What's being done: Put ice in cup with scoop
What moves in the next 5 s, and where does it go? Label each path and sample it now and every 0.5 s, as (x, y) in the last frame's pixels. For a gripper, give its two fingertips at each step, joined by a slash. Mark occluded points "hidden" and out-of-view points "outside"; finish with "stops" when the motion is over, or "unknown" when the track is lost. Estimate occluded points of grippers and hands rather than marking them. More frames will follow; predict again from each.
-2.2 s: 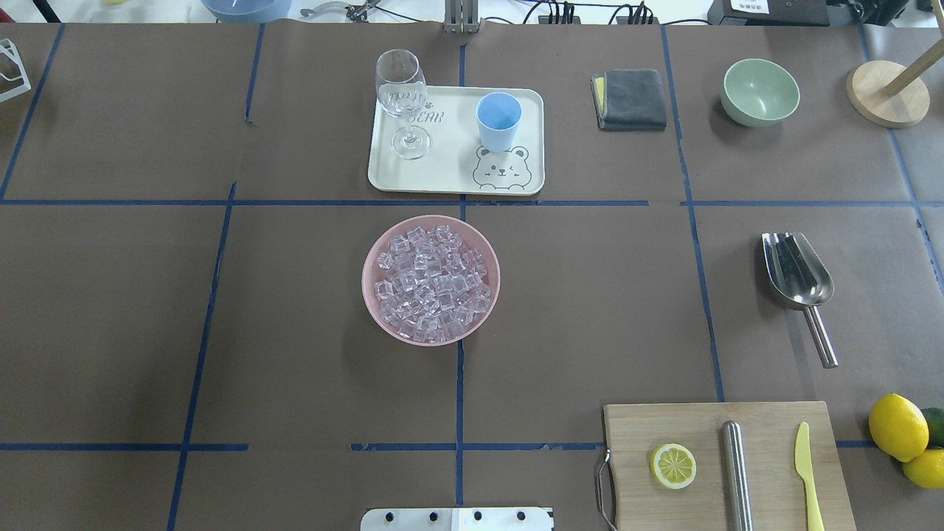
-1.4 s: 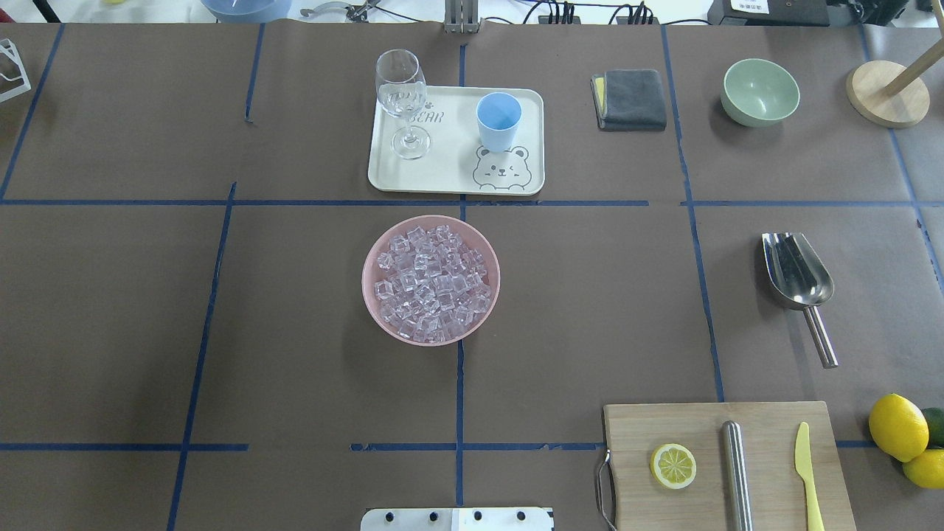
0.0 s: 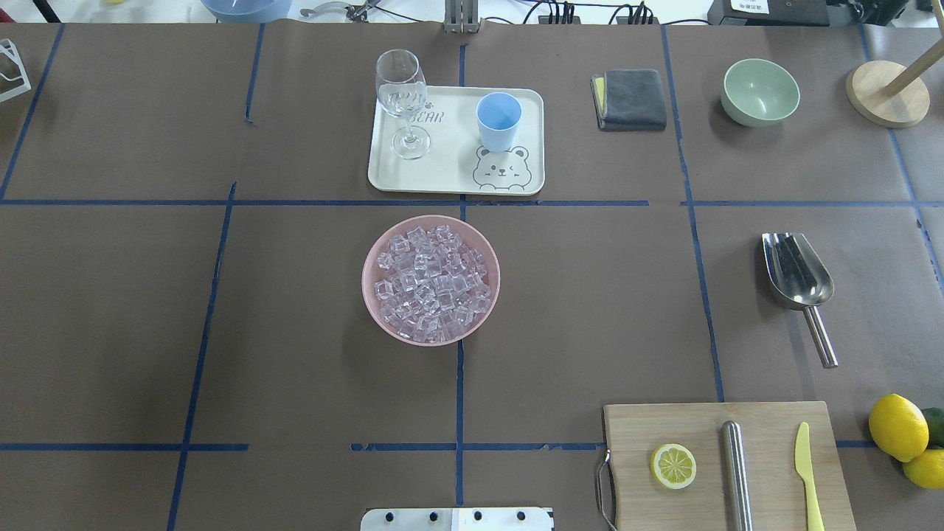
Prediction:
robot's left gripper: outside outside outside (107, 136)/(120, 187) (249, 196)/(256, 248) (324, 247)/(324, 302) (345, 280)/(342, 334) (366, 282)/(363, 336) (370, 275)/(369, 329) stops
robot's right gripper: outside outside outside outside outside outside outside outside outside outside (871, 256)/(932, 253)

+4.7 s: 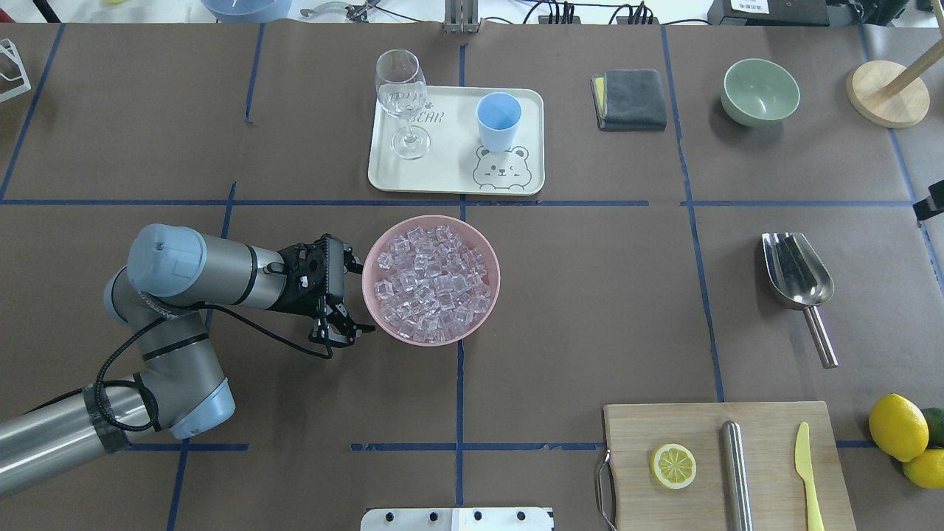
robot's right gripper: (917, 216)/outside (856, 288)/(915, 285) (830, 335)/(885, 328) (816, 352)/(870, 346) (805, 367)/(854, 362) (804, 373)/(842, 368) (807, 376)/(836, 372) (812, 367)/(842, 364) (804, 359)/(834, 356) (803, 350)/(832, 347) (804, 351)/(831, 348)

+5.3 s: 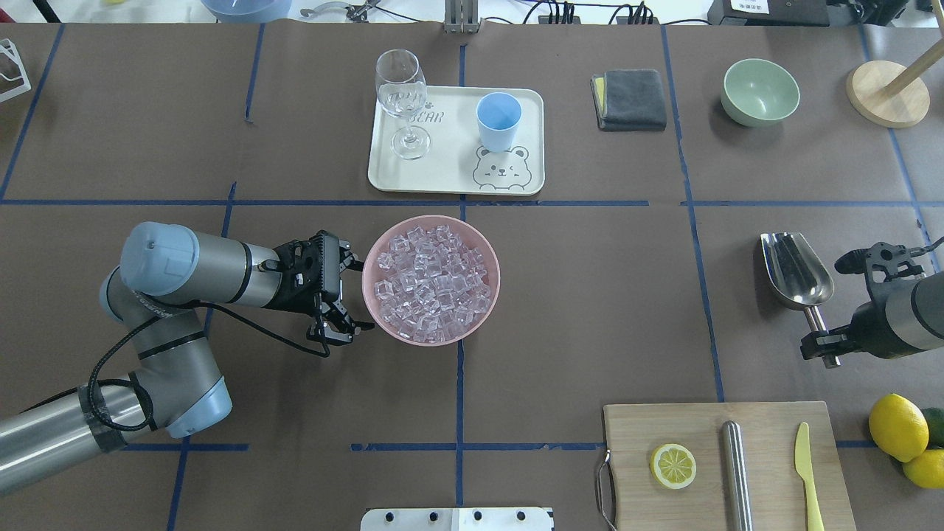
metal scoop: (799, 286) (799, 283) (797, 279) (788, 259) (779, 239) (724, 234) (620, 223) (563, 252) (540, 267) (523, 279) hidden
robot's right gripper: (803, 354)/(830, 350) (803, 356)/(827, 353) (814, 348)/(827, 346) (814, 333)/(826, 330) (815, 316)/(826, 310) (775, 303)/(783, 295) (673, 290)/(683, 281) (624, 318)/(634, 306) (617, 325)/(627, 310) (599, 326)/(608, 311) (563, 329)/(572, 314)

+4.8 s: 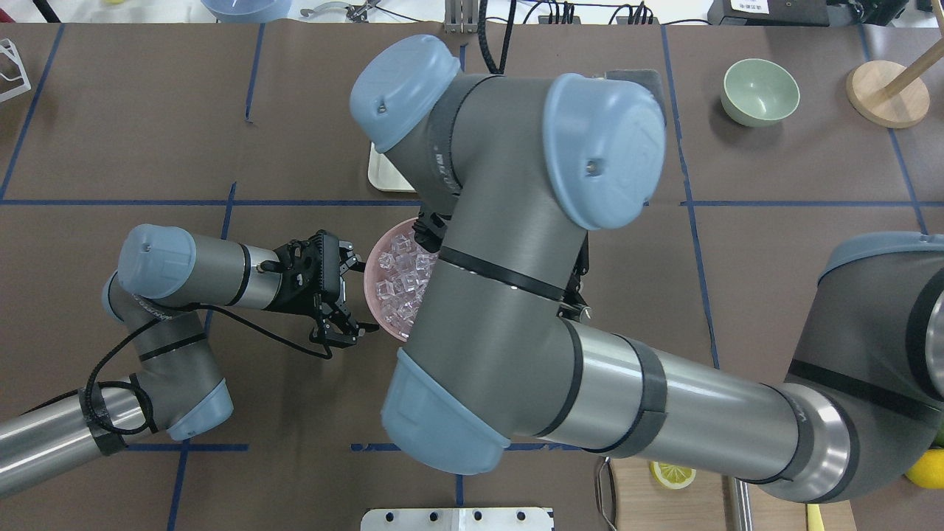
metal scoop: hidden hidden hidden hidden hidden hidden hidden (480, 305) (477, 299) (473, 287) (496, 239)
clear ice cubes: (428, 279) hidden hidden hidden hidden hidden hidden (430, 283) (430, 276) (429, 262) (452, 213)
robot's right gripper: (571, 326)/(580, 311) (566, 341)/(575, 325) (569, 349)/(578, 333) (566, 357)/(574, 342) (546, 350)/(554, 336) (536, 339)/(544, 325) (541, 337)/(548, 324) (555, 342)/(561, 328) (552, 339)/(559, 326) (550, 336)/(557, 323) (565, 307)/(574, 295)

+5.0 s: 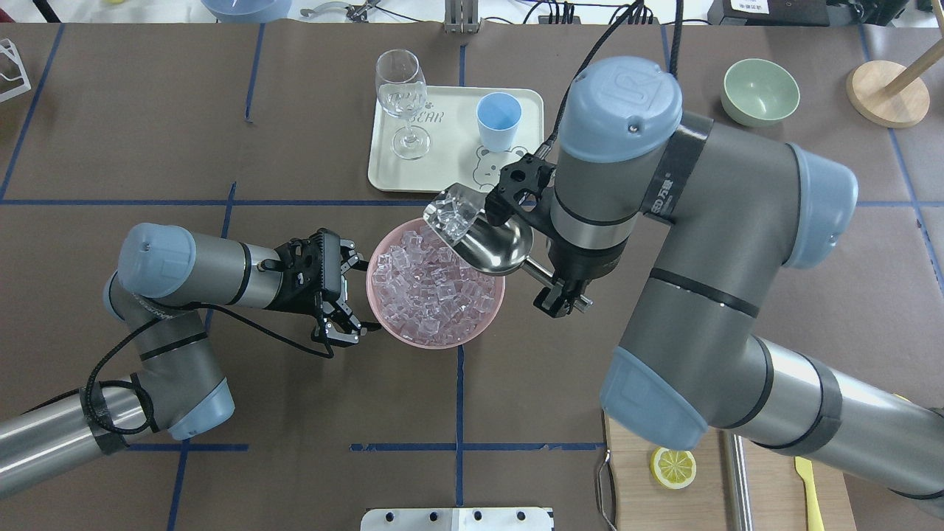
metal scoop: (494, 240) (538, 191) (537, 167) (530, 146) (527, 133) hidden hidden hidden hidden hidden hidden
clear ice cubes: (450, 215) (503, 158) (509, 136) (509, 118) (509, 108) hidden hidden hidden hidden hidden hidden
robot's right gripper: (564, 308)/(573, 296) (590, 272)/(602, 264) (585, 239)/(599, 232) (575, 222)/(589, 216) (554, 199)/(567, 193) (555, 195)/(569, 190) (546, 189)/(559, 185) (547, 183)/(561, 177) (552, 180)/(566, 173) (559, 175)/(573, 167) (563, 170)/(577, 163)

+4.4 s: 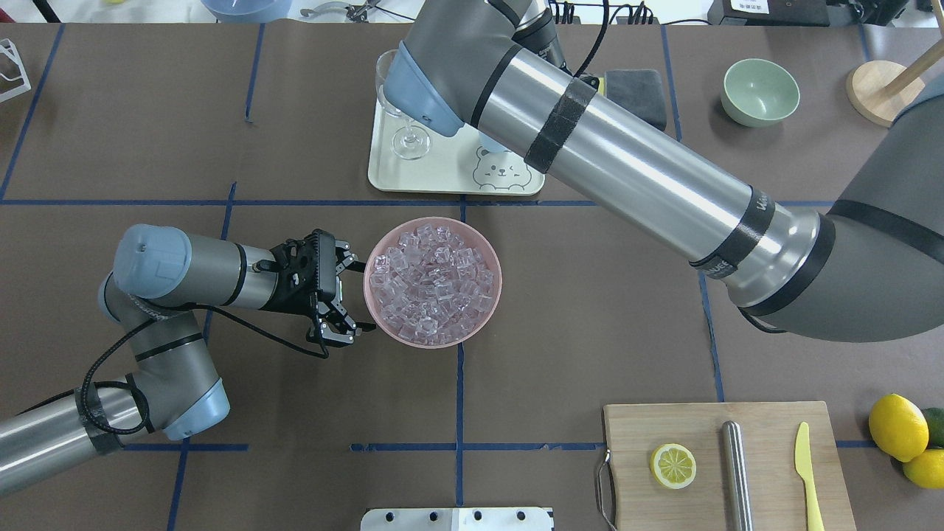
metal scoop: hidden hidden hidden hidden hidden hidden hidden (640, 138) (669, 159) (683, 167) (691, 171)
robot's left gripper: (370, 272)/(372, 326) (370, 272)/(372, 326) (371, 272)/(372, 327) (370, 273)/(372, 327) (370, 273)/(372, 327) (370, 271)/(372, 326) (358, 254)/(362, 308) (298, 203)/(310, 254) (228, 138)/(250, 189) (110, 84)/(143, 133) outside
robot's right gripper: (558, 175)/(572, 168) (562, 172)/(576, 164) (565, 168)/(579, 161) (561, 168)/(575, 161) (560, 167)/(574, 160) (570, 171)/(584, 164) (624, 194)/(639, 188) (682, 229)/(698, 223) (707, 243)/(723, 237) (720, 251)/(735, 245) (726, 254)/(741, 248)

